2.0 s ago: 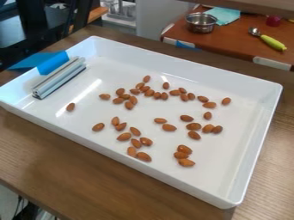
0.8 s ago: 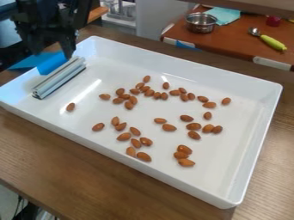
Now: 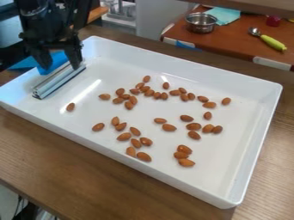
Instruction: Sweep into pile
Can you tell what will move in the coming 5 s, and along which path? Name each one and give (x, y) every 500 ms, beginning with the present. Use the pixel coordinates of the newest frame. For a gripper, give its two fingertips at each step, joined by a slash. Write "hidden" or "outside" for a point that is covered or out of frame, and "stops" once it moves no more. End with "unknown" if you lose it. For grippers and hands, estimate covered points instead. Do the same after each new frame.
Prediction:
silver aluminium bar: (59, 78) (59, 78) (59, 78) (57, 81) (60, 88) (75, 96) (110, 107) (136, 121) (168, 136) (189, 129) (160, 73)
brown almonds: (157, 115) (157, 115) (157, 115) (157, 115) (157, 115) (157, 115) (161, 117) (168, 121) (184, 128) (200, 134) (200, 133)
black robot gripper: (46, 69)/(76, 69) (46, 69)/(74, 70) (46, 73)/(67, 75) (46, 78)/(61, 82) (49, 84)/(64, 88) (65, 92)/(81, 96) (99, 102)/(115, 106) (123, 119)/(140, 123) (155, 132)/(174, 136) (177, 126)/(196, 129) (148, 72)/(167, 72)

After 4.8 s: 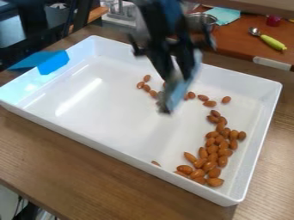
silver aluminium bar: (180, 82) (131, 61) (110, 67) (115, 80) (134, 87) (153, 92) (174, 96) (198, 108) (204, 117) (163, 101) (122, 85)
brown almonds: (200, 133) (200, 133) (200, 133) (200, 133) (201, 133) (204, 133) (209, 134) (216, 138) (215, 147) (216, 147) (218, 148)
white plastic tray: (147, 110) (147, 110) (147, 110) (147, 110) (147, 110) (147, 110) (147, 110) (147, 110) (144, 116) stops
black robot gripper: (167, 80)/(187, 80) (120, 60)/(136, 60) (99, 64)/(114, 67) (105, 76)/(120, 79) (126, 82)/(141, 85) (147, 88)/(163, 91) (169, 91)/(185, 95) (190, 102)/(206, 108) (193, 110)/(208, 117) (152, 95)/(167, 101) (112, 79)/(126, 85)

